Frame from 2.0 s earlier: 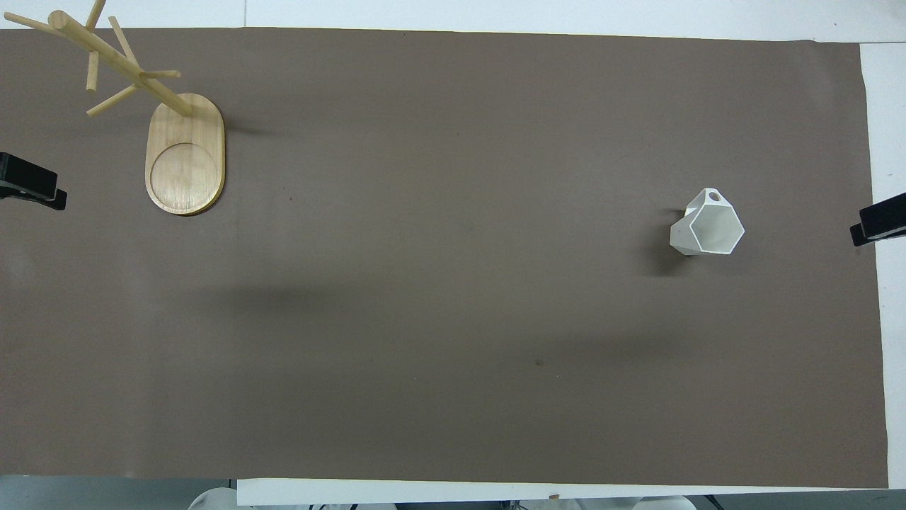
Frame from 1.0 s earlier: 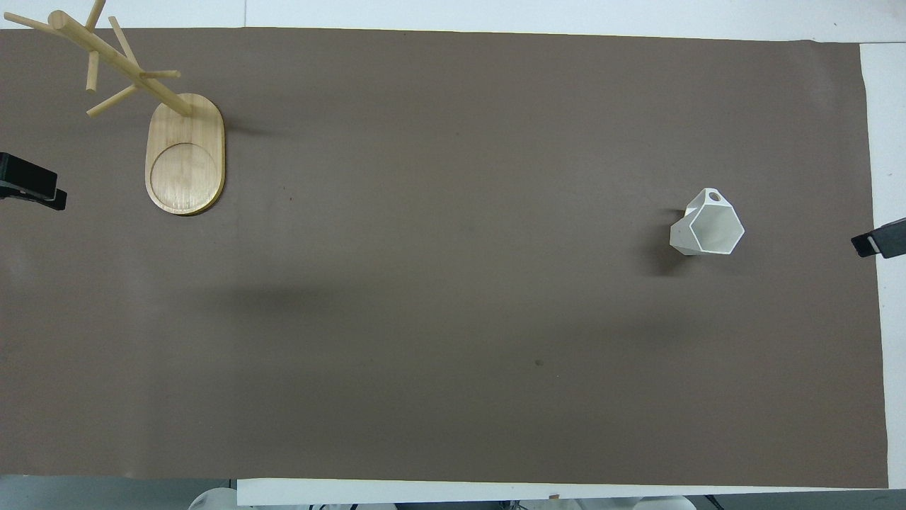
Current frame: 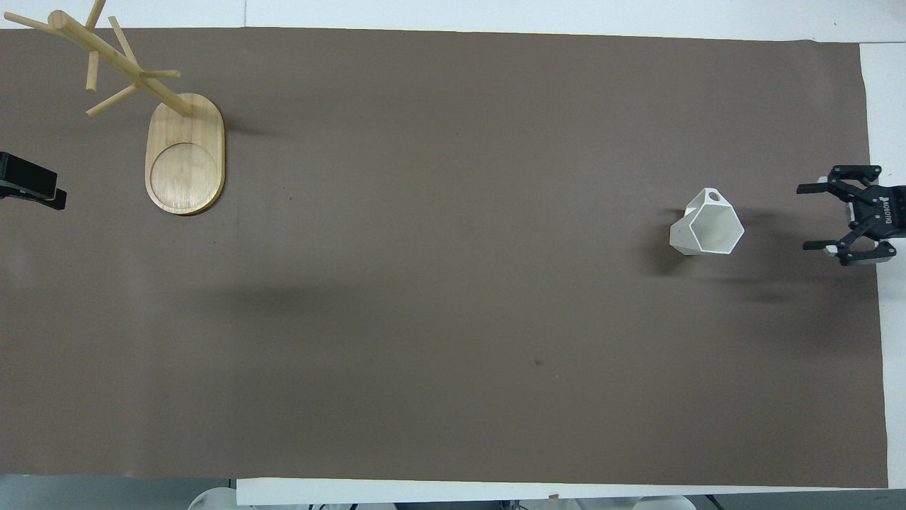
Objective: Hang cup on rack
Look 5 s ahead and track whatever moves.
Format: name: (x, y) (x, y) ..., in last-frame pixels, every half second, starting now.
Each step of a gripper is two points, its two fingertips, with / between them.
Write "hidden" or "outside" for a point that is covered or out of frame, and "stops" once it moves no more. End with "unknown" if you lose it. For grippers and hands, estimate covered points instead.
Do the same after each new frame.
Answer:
white hexagonal cup: (708, 224) (708, 224) (708, 224) (708, 224) (708, 224) (708, 224) (707, 224) (698, 227) (664, 221) (552, 186) (453, 187)
robot's left gripper: (55, 200)/outside (55, 200)/outside (55, 200)/outside (55, 200)/outside (56, 204)/outside (56, 206)/outside (56, 207)/outside (56, 207)/outside (56, 207)/outside (56, 200)/outside (120, 167)/(43, 175)
robot's right gripper: (798, 191)/(805, 243) (733, 205)/(737, 256) (721, 212)/(724, 263) (717, 212)/(720, 262) (701, 207)/(702, 256) (698, 208)/(699, 258) (693, 212)/(693, 262) (672, 218)/(674, 260) (636, 212)/(641, 253) (513, 176)/(520, 221) (437, 177)/(441, 223)

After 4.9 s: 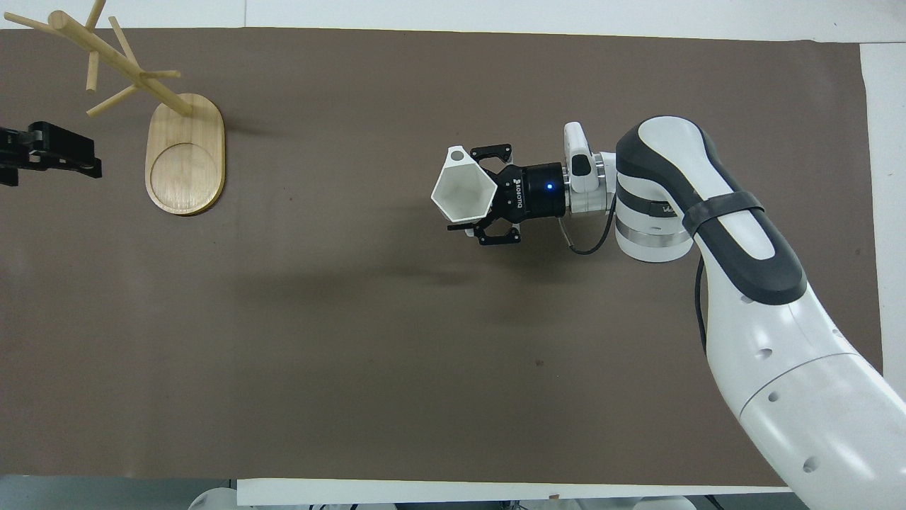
white hexagonal cup: (464, 187) (419, 187) (386, 192) (373, 198) (374, 198) (376, 198) (377, 198) (378, 198) (381, 196) (384, 194) (385, 189)
robot's left gripper: (87, 169)/(9, 177) (233, 173)/(157, 181) (310, 165)/(242, 174) (362, 174)/(298, 181) (366, 186)/(304, 191) (366, 197)/(321, 201) (362, 202)/(325, 207) (368, 207)/(340, 217) (357, 211)/(354, 212) (359, 210)/(356, 212) (361, 204)/(358, 206)
robot's right gripper: (442, 180)/(447, 226) (400, 174)/(397, 220) (381, 179)/(374, 224) (365, 189)/(358, 234) (367, 188)/(359, 233) (367, 188)/(359, 232) (369, 188)/(361, 232) (369, 188)/(361, 233) (373, 185)/(364, 229) (379, 180)/(368, 235) (467, 157)/(465, 213)

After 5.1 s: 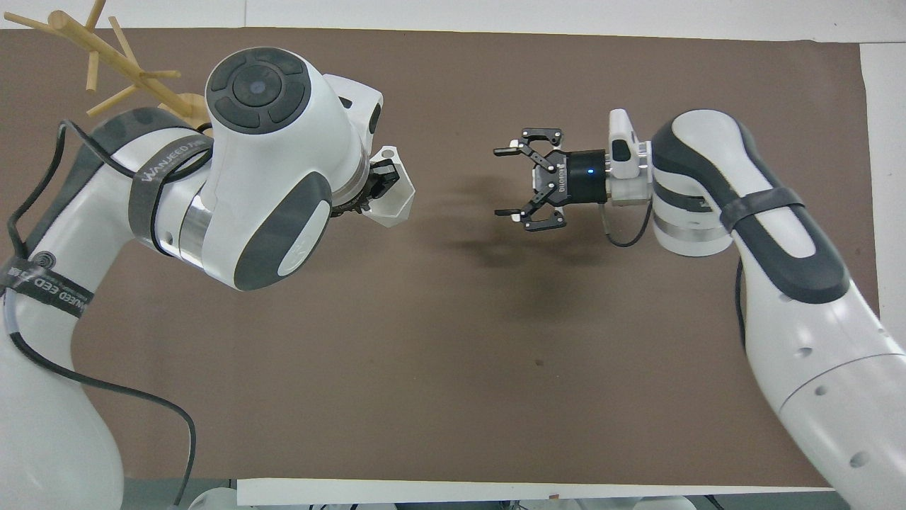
white hexagonal cup: (385, 188) (343, 142) (259, 98) (219, 95) (211, 97) (205, 98) (190, 94) (180, 96) (180, 90) (176, 102) (178, 99)
robot's left gripper: (359, 204)/(357, 205) (317, 161)/(314, 162) (234, 122)/(233, 124) (202, 122)/(200, 124) (188, 125)/(186, 127) (188, 125)/(186, 127) (171, 120)/(170, 122) (163, 123)/(162, 125) (145, 111)/(140, 122) (134, 102)/(99, 144) (55, 165)/outside
robot's right gripper: (497, 156)/(498, 211) (649, 152)/(654, 208) (739, 163)/(730, 221) (833, 196)/(781, 235) outside/(852, 239) outside/(833, 235) stops

